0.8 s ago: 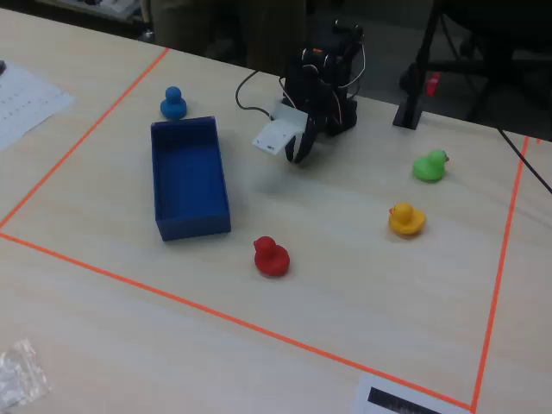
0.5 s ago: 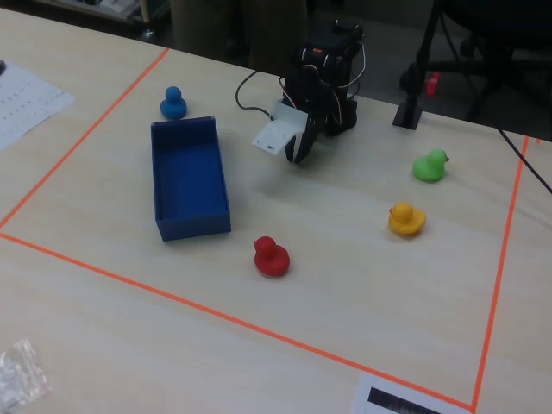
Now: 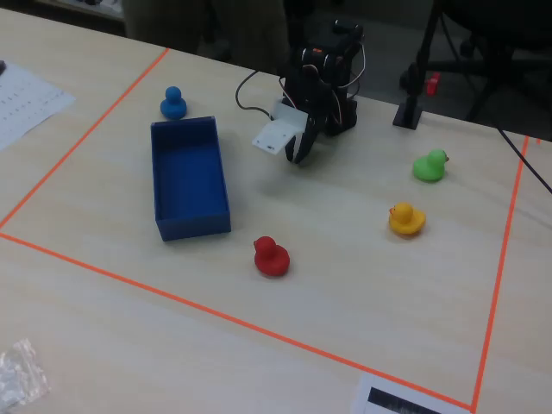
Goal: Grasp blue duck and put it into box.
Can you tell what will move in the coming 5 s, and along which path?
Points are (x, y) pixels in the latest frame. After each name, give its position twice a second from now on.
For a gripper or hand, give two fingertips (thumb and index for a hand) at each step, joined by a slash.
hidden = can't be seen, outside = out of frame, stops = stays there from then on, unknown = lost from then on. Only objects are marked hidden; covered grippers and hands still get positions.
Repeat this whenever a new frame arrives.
human hand on the right: outside outside outside outside outside outside outside outside (190, 11)/(199, 14) (196, 24)/(206, 30) (208, 31)/(217, 40)
gripper: (293, 163)/(294, 163) (296, 164)/(297, 164) (296, 165)/(299, 166) (278, 160)/(280, 161) (156, 63)/(159, 77) (135, 58)/(131, 76) (135, 50)/(129, 72) (152, 76)/(149, 99) (157, 90)/(156, 114) (165, 96)/(167, 121) (168, 98)/(168, 106)

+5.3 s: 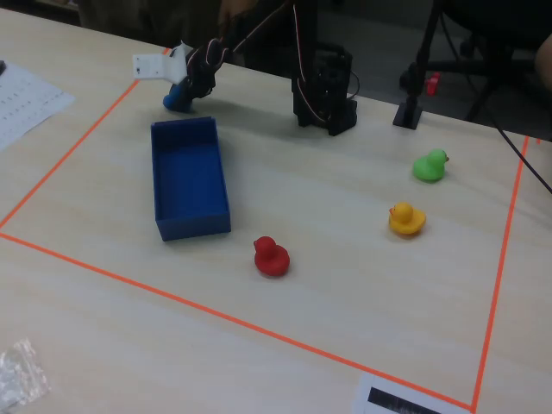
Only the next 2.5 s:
blue rubber duck: (178, 98) (185, 117) (195, 151) (201, 186) stops
human hand on the left: outside outside (99, 6)/(88, 10) (92, 6)/(83, 13) (78, 8)/(70, 15) (74, 12)/(66, 18)
human hand on the right: (221, 26)/(225, 36) outside outside (210, 18)/(222, 21) (194, 14)/(208, 16) (190, 15)/(205, 18)
gripper: (172, 99)/(172, 104) (158, 92)/(158, 96) (189, 159)/(190, 162) (191, 149)/(199, 163) (292, 160)/(292, 160) (307, 167)/(307, 167)

